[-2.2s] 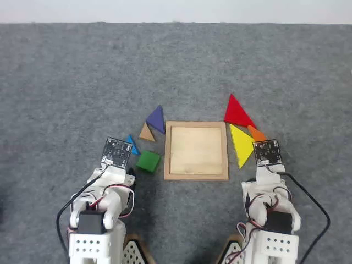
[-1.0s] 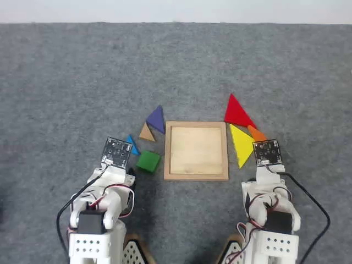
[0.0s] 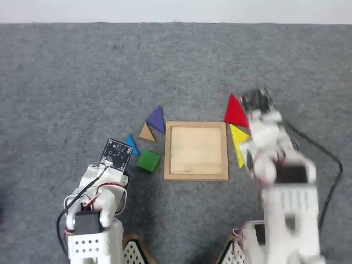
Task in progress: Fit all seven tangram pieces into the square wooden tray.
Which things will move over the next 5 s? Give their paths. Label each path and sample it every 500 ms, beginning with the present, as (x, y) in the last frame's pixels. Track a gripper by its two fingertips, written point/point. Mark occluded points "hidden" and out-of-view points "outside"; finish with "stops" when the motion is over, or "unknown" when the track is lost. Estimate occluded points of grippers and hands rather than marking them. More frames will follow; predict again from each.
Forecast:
red triangle: (238, 114) (238, 114) hidden hidden (242, 116) (246, 112) (238, 106) (231, 103) stops
right gripper: (255, 135)/(261, 133) (236, 114)/(245, 111) (233, 115)/(244, 107) (234, 120)/(247, 108) (234, 122)/(249, 108) (241, 113)/(253, 102) (236, 110)/(247, 100) (234, 109)/(244, 98) (239, 108)/(243, 95) (240, 108)/(241, 94) (238, 108)/(240, 95)

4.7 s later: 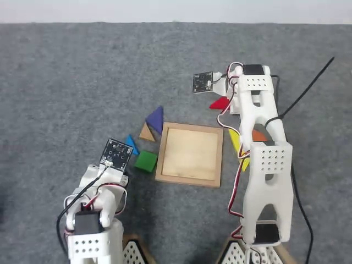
red triangle: (231, 103) (230, 103) (229, 103) (229, 103) (229, 103) (233, 102) (239, 108) (242, 111) stops
right gripper: (240, 108)/(241, 95) (237, 108)/(239, 95) (232, 108)/(234, 95) (223, 109)/(223, 96) (230, 109)/(231, 95) (232, 108)/(232, 95) (241, 101)/(247, 90) (245, 101)/(255, 92) (245, 110)/(255, 100) (246, 111)/(256, 101) (242, 113)/(253, 102)

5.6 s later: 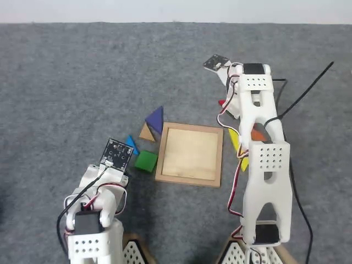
right gripper: (238, 116)/(249, 103) (237, 115)/(248, 102) (235, 112)/(247, 100) (234, 108)/(245, 97) (243, 105)/(254, 94) (243, 111)/(255, 100) (235, 118)/(247, 106) (230, 117)/(244, 103) (233, 114)/(245, 102) stops

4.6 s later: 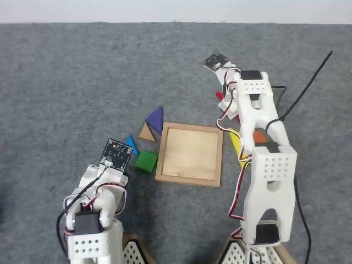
red triangle: (234, 106) (237, 108) (237, 108) (237, 108) (237, 108) (237, 108) (237, 108) (237, 108) (234, 108) (235, 118) (235, 118)
right gripper: (233, 113)/(245, 101) (234, 114)/(247, 102) (229, 111)/(242, 98) (234, 115)/(247, 102) (234, 112)/(247, 100) (233, 114)/(247, 101) (231, 118)/(246, 103) (230, 117)/(246, 102) (231, 114)/(245, 101) (223, 109)/(238, 96) (226, 114)/(240, 100)

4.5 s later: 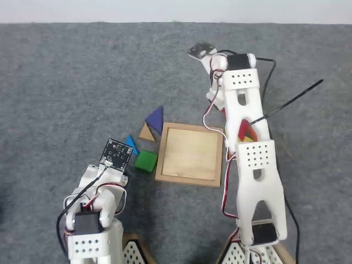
red triangle: (235, 118) (235, 118) (235, 118) (234, 118) (238, 118) (241, 118) (243, 118) (244, 120) (245, 122) (243, 122) (242, 123)
right gripper: (223, 109)/(238, 96) (226, 114)/(240, 100) (228, 119)/(243, 105) (230, 124)/(246, 109) (232, 121)/(248, 106) (234, 118)/(249, 104) (237, 117)/(252, 103) (239, 117)/(254, 104) (237, 118)/(251, 106) (234, 131)/(248, 118) (236, 130)/(249, 117)

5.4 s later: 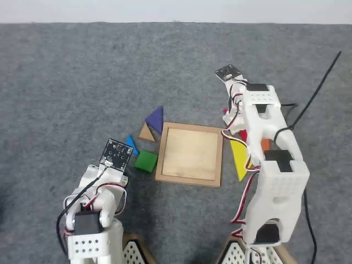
red triangle: (241, 124) (236, 119) (234, 118) (234, 118) (234, 117) (236, 117) (234, 113) (227, 106) stops
right gripper: (238, 130)/(251, 117) (236, 126)/(248, 114) (235, 121)/(247, 109) (229, 122)/(242, 109) (229, 120)/(242, 108) (232, 122)/(245, 110) (235, 122)/(248, 110) (234, 120)/(247, 108) (225, 116)/(237, 104) (221, 113)/(234, 101) (221, 112)/(234, 100)

